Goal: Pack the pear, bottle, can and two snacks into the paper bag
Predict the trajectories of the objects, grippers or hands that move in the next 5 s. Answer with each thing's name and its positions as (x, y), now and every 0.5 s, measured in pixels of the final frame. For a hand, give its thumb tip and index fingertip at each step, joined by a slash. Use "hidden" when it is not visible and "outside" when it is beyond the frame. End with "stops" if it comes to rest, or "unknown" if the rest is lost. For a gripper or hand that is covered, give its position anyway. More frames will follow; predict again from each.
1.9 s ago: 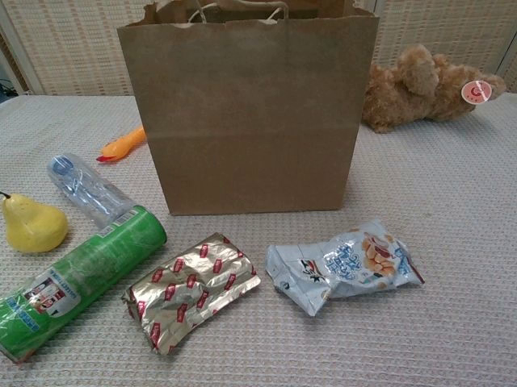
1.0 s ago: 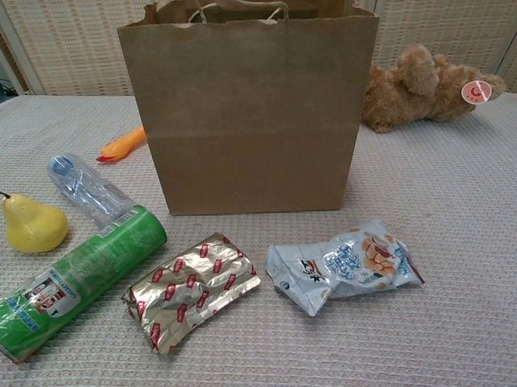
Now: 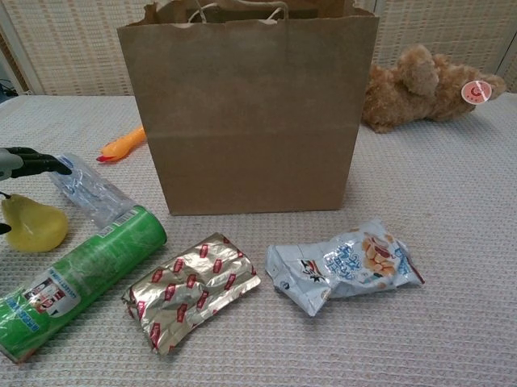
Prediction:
yellow pear: (33, 225) (31, 227) (29, 229) (21, 151) (38, 28) hidden (257, 8) hidden hidden hidden hidden
grey and black robot hand: (9, 228)/(69, 172) (4, 244)/(54, 206) (6, 243)/(51, 208) (1, 166)/(36, 129) (16, 31)/(44, 22) outside (243, 28)/(271, 0) (255, 16)/(279, 0) outside outside (0, 157)/(33, 102)

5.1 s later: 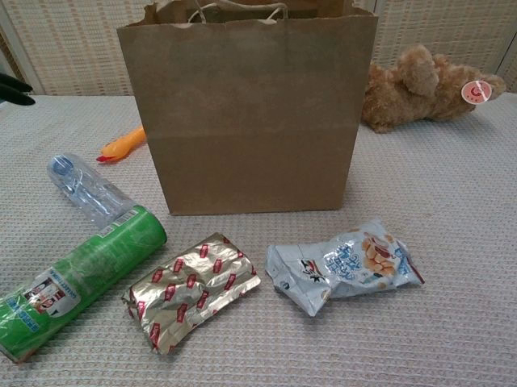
clear plastic bottle: (90, 191) (90, 191) (90, 191) (90, 191) (86, 195) (71, 189) (44, 104) (55, 2) hidden (263, 18) (268, 11)
brown paper bag: (250, 105) (250, 105) (257, 100) (234, 103) (229, 104) (229, 104) (229, 104) (229, 104) (229, 105) (227, 108) (231, 106)
grey and black robot hand: (0, 157)/(33, 102) (54, 218)/(123, 172) (91, 209)/(162, 173) (87, 194)/(150, 168) (56, 204)/(108, 185) (51, 197)/(90, 181) (32, 117)/(65, 94) (34, 2)/(69, 0) outside (239, 31)/(271, 2) (263, 4)/(289, 0)

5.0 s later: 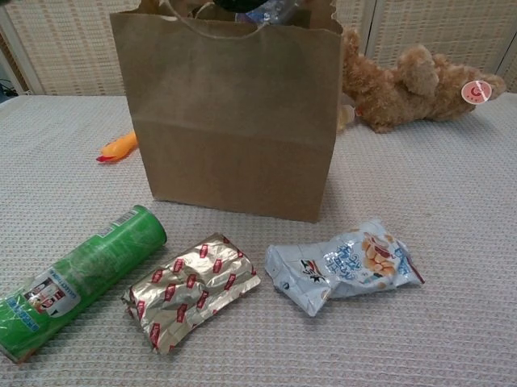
green chip can: (78, 282) (78, 282) (78, 282) (78, 282) (78, 282) (78, 282) (78, 282) (78, 282) (83, 284) (103, 281) (132, 269)
grey and black robot hand: (265, 2)/(291, 0) outside outside outside outside outside outside outside (11, 383)/(51, 272) (42, 374)/(88, 267) (81, 363)/(120, 259)

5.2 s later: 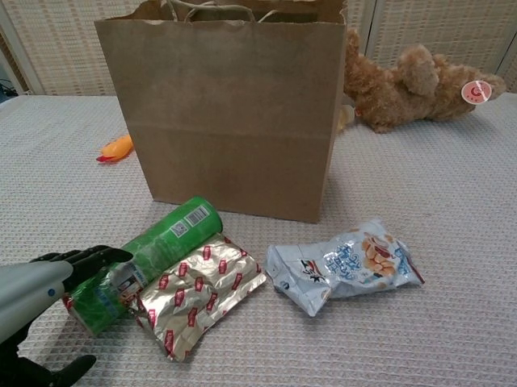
green chip can: (142, 265) (141, 257) (141, 257) (141, 257) (139, 256) (136, 253) (132, 248) (129, 244) (93, 202) (30, 100) (67, 37)
grey and black robot hand: (94, 359)/(131, 256) (110, 335)/(145, 236) (133, 326)/(168, 231) (154, 308)/(185, 219) (145, 287)/(172, 209) (123, 279)/(151, 211) (121, 274)/(150, 210) (117, 273)/(146, 207) (86, 228)/(110, 164) (21, 129)/(28, 62) (70, 56)/(68, 17)

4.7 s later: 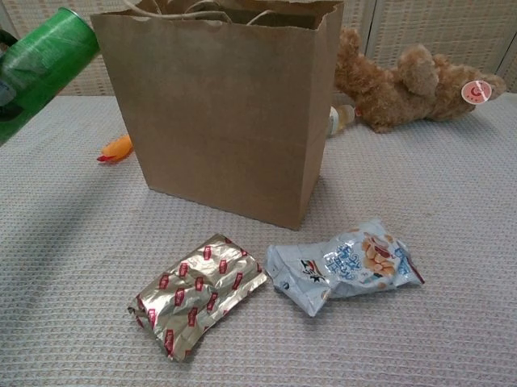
green chip can: (24, 80) (95, 8) (164, 2) hidden hidden (198, 3) (175, 9) hidden hidden hidden hidden
grey and black robot hand: (19, 110)/(19, 43) (103, 20)/(101, 0) outside outside outside outside (127, 4)/(153, 0) outside outside outside outside

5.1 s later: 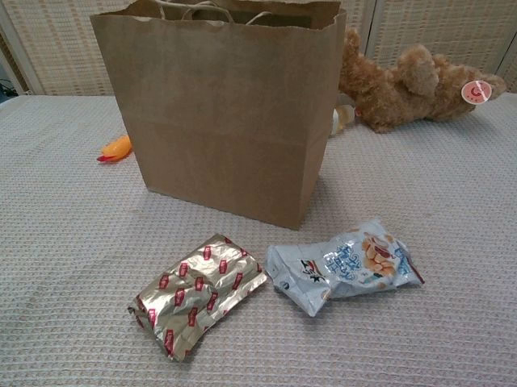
gold foil snack packet: (197, 294) (197, 294) (197, 294) (197, 294) (206, 282) (158, 266) (65, 193) (2, 81) hidden hidden hidden
grey and black robot hand: outside (25, 346)/(115, 289) (103, 351)/(201, 311) (153, 345)/(247, 307) (167, 322)/(255, 287) (154, 294)/(189, 280) (79, 198)/(97, 185) (0, 77)/(6, 52) outside outside outside

